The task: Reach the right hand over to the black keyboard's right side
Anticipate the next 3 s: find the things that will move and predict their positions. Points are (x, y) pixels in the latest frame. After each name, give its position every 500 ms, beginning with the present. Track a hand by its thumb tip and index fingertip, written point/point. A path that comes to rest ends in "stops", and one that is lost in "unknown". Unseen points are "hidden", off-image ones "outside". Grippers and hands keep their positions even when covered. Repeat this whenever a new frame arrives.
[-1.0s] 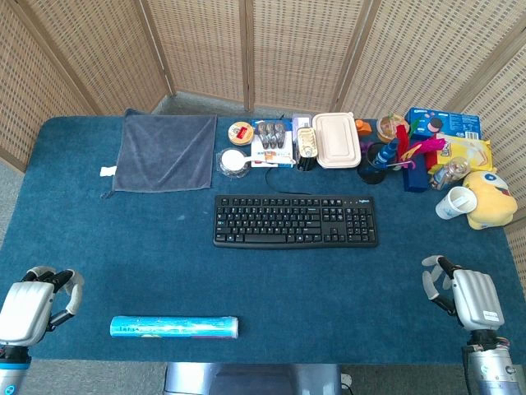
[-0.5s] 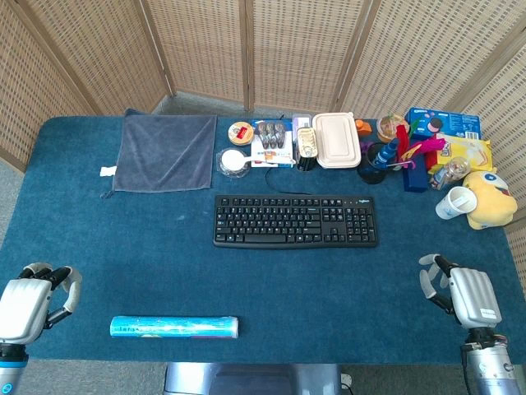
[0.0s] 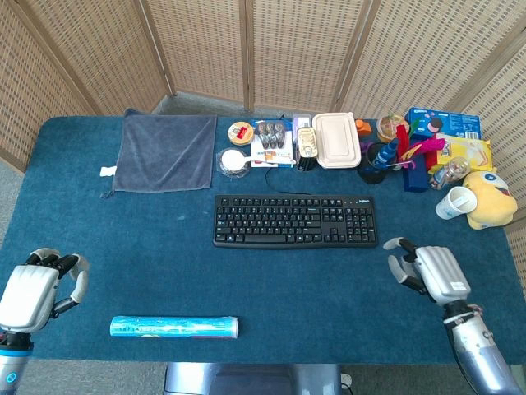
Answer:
left robot hand: (84, 272)/(74, 276) (93, 265)/(83, 268) (98, 263)/(87, 267) (99, 263)/(87, 267) (99, 263)/(87, 267) (97, 263)/(86, 268) (90, 276)/(80, 281)
right robot hand: (391, 257)/(385, 247) (350, 249)/(347, 244) (332, 241)/(335, 237) (327, 237)/(333, 234) (330, 236)/(335, 235) (333, 232)/(338, 228) (355, 237)/(355, 229)

